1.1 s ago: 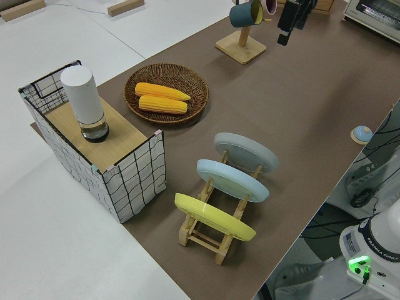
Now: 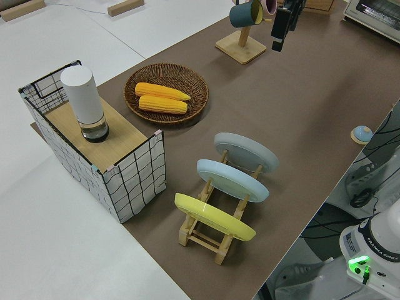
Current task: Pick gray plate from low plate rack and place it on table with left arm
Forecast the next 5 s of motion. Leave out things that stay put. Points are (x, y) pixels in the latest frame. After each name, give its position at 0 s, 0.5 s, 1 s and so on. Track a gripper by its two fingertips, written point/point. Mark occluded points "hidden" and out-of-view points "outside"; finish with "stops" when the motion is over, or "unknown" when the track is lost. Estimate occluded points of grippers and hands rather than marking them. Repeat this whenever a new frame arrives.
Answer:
gray plate: (246, 152) (246, 152) (246, 152) (246, 152) (247, 152) (249, 147) (259, 128) (269, 111) (274, 114) (280, 118) (280, 121)
black robot gripper: (276, 50)/(291, 31) (261, 79)/(276, 66) (247, 107)/(262, 101) (244, 123)/(255, 118) (243, 136)/(250, 132) (244, 143)/(248, 140) (254, 126)/(257, 123) (263, 111)/(266, 107) (268, 115)/(271, 111) (273, 119)/(277, 115) (270, 107)/(277, 97)

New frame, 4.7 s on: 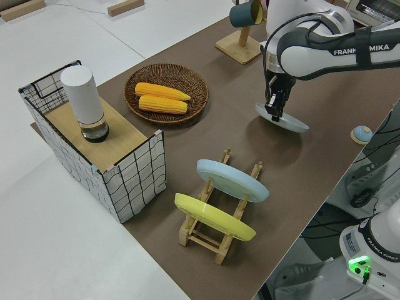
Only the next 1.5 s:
gray plate: (282, 119) (279, 123) (277, 127) (277, 127)
black robot gripper: (275, 121)/(279, 116) (267, 100)/(277, 88) (259, 80)/(274, 60) (266, 60)/(283, 41)

